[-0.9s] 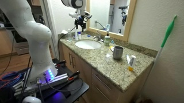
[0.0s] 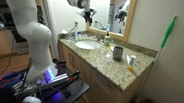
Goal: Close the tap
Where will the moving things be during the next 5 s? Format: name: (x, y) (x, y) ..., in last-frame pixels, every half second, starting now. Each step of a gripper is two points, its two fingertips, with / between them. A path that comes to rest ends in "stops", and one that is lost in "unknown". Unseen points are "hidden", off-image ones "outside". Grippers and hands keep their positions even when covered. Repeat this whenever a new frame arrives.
black robot gripper: (87, 22)/(90, 26) (89, 25)/(94, 28) (92, 27)/(96, 29) (92, 29)/(96, 31) (93, 30)/(98, 32) (94, 32)/(98, 33) (95, 32)/(98, 33) (96, 32)/(98, 33) (97, 32)/(99, 32) (97, 33)/(98, 33) (96, 34)/(97, 35)

